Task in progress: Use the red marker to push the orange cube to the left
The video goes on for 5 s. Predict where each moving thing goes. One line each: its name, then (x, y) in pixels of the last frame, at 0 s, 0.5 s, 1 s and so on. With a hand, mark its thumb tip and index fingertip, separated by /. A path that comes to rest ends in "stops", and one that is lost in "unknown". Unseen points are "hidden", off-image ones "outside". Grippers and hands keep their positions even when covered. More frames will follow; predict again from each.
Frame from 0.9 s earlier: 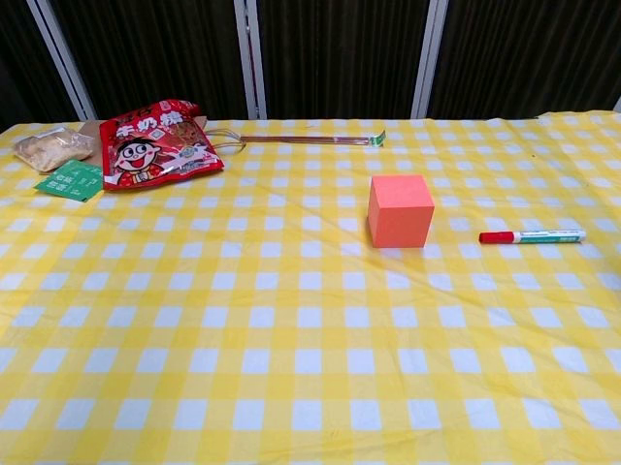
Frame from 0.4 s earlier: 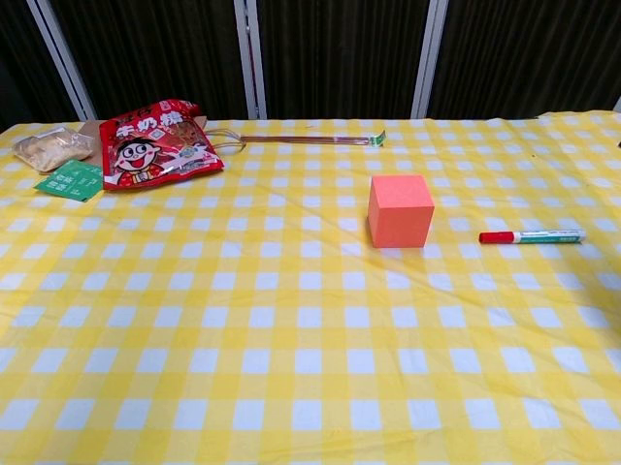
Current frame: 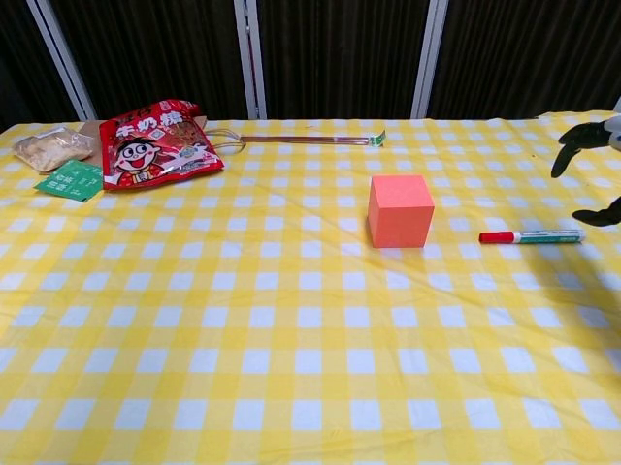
orange cube: (400, 211) (400, 211) (400, 211) (400, 211) (400, 211) (400, 211) (400, 211) (400, 211) (376, 213) (353, 215) (348, 215)
red-capped marker: (532, 237) (532, 237) (532, 237) (532, 237) (533, 240) (527, 226) (531, 207) (504, 210) (449, 214) (437, 213) (447, 213)
five-fingered robot hand: (573, 215)/(554, 175) (542, 233)/(535, 210) (520, 239)/(514, 218) (523, 246)/(521, 228) (527, 248)/(529, 233) (522, 233)/(525, 220) (526, 214)/(528, 201) (500, 217)/(501, 204) (448, 221)/(449, 208) (435, 220)/(435, 207) (443, 220)/(444, 207)

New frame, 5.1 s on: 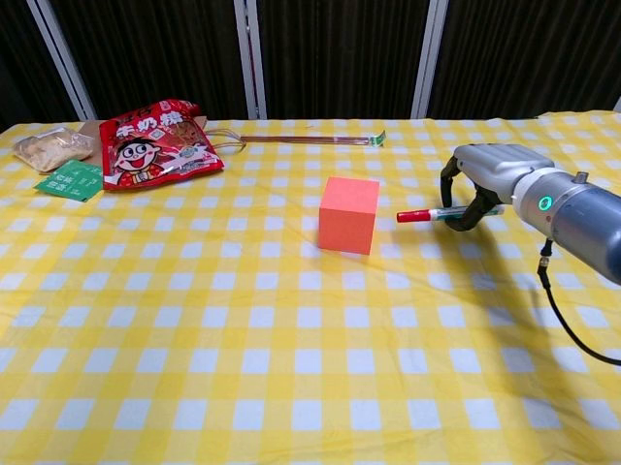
orange cube: (348, 215) (324, 217) (291, 220) (278, 221) (278, 221) (251, 216) (232, 213) stops
red-capped marker: (450, 213) (404, 217) (381, 224) (378, 228) (365, 230) (321, 228) (292, 228) (304, 226) (392, 206) (486, 203) (517, 216)
five-fingered robot hand: (446, 220)/(447, 207) (401, 225)/(402, 212) (379, 232)/(380, 218) (377, 237)/(378, 223) (366, 238)/(367, 224) (322, 237)/(324, 223) (294, 236)/(295, 222) (309, 235)/(310, 220) (392, 215)/(393, 200) (481, 211)/(482, 197) (523, 218)/(517, 197)

